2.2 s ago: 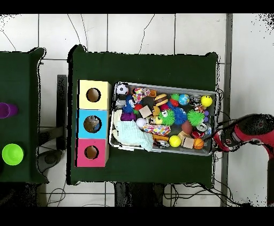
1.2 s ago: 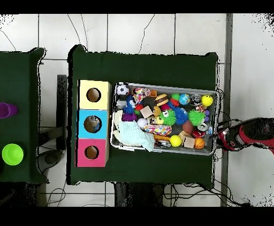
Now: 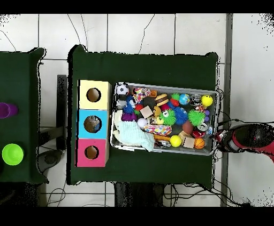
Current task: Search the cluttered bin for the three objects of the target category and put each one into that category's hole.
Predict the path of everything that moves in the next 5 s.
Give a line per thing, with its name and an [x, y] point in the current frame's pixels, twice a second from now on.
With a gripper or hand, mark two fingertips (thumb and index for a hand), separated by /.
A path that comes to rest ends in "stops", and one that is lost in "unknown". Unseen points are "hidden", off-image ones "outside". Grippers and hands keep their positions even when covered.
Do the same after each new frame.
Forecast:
blue globe ball: [185, 99] [184, 99] [184, 99] [184, 99] [184, 99] [184, 99] [181, 100] [177, 101] [178, 101] [181, 100] [181, 100]
gripper: [213, 140]/[219, 146] [224, 139]/[230, 145] [261, 134]/[267, 142] [265, 126]/[271, 134] [243, 115]/[249, 122] [218, 105]/[224, 110] [200, 98]/[205, 103] [194, 97]/[198, 103] [195, 98]/[199, 104] [207, 107]/[209, 115] [217, 129]/[220, 136]

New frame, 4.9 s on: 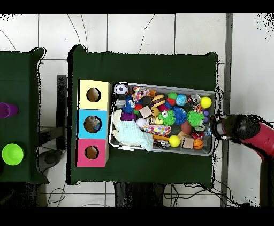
gripper: [215, 125]/[218, 133] [223, 143]/[225, 150] [221, 142]/[224, 150] [213, 141]/[216, 148] [212, 142]/[215, 149] [212, 144]/[215, 151] [215, 142]/[218, 150] [216, 144]/[219, 152] [217, 144]/[220, 152] [213, 142]/[216, 150] [204, 143]/[208, 150]

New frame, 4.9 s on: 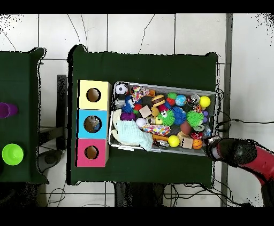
gripper: [206, 143]/[209, 150] [198, 141]/[202, 148] [200, 139]/[203, 146] [205, 138]/[208, 145] [207, 136]/[210, 143] [207, 135]/[209, 142] [207, 133]/[210, 141] [208, 127]/[210, 135] stops

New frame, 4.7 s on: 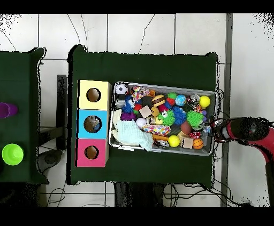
gripper: [207, 127]/[210, 134] [208, 129]/[210, 135] [209, 133]/[210, 133] [210, 133]/[210, 133] [210, 133]/[210, 133] [210, 134]/[210, 134] [210, 134]/[210, 134] [212, 132]/[212, 132] [218, 128]/[218, 128] [219, 125]/[224, 131] [225, 119]/[230, 126]

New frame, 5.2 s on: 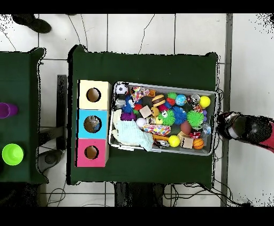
white handwritten sign: hidden hidden hidden hidden hidden hidden hidden hidden [83, 32] [83, 39] [81, 47]
hand on the left: outside outside outside [66, 15]/[64, 19] [73, 24]/[73, 28] [79, 19]/[80, 22] [83, 28]/[86, 31] [76, 82]/[76, 87] [69, 119]/[67, 125] outside outside
hand on the right: outside outside outside outside outside outside outside outside [90, 47]/[80, 49] [86, 56]/[76, 57] [84, 59]/[73, 58]
gripper: [225, 119]/[231, 125] [217, 119]/[222, 125] [212, 117]/[218, 123] [212, 117]/[217, 123] [213, 119]/[218, 125] [219, 121]/[223, 127] [218, 123]/[223, 130] [212, 123]/[217, 130] [212, 124]/[217, 130] [211, 126]/[215, 133] [211, 126]/[215, 133]

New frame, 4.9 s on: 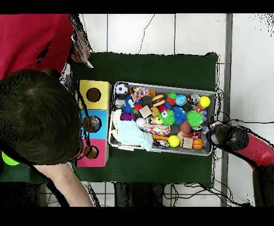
white handwritten sign: [81, 47] [81, 49] [74, 52] [54, 80] [48, 130] [55, 175] [44, 180] [28, 161] hidden hidden hidden
hand on the right: [84, 58]/[74, 58] [84, 60]/[71, 58] [75, 67]/[71, 64] [64, 98]/[63, 94] [62, 143]/[55, 141] [61, 182]/[51, 184] [45, 187]/[38, 188] [28, 163]/[21, 163] [12, 148]/[8, 148] [2, 137]/[0, 136] outside
gripper: [211, 126]/[215, 133] [211, 126]/[215, 133] [211, 127]/[215, 134] [212, 129]/[216, 136] [212, 129]/[216, 136] [210, 129]/[214, 136] [190, 136]/[195, 143] [193, 138]/[198, 145] [205, 138]/[210, 145] [211, 137]/[214, 144] [211, 137]/[215, 144]

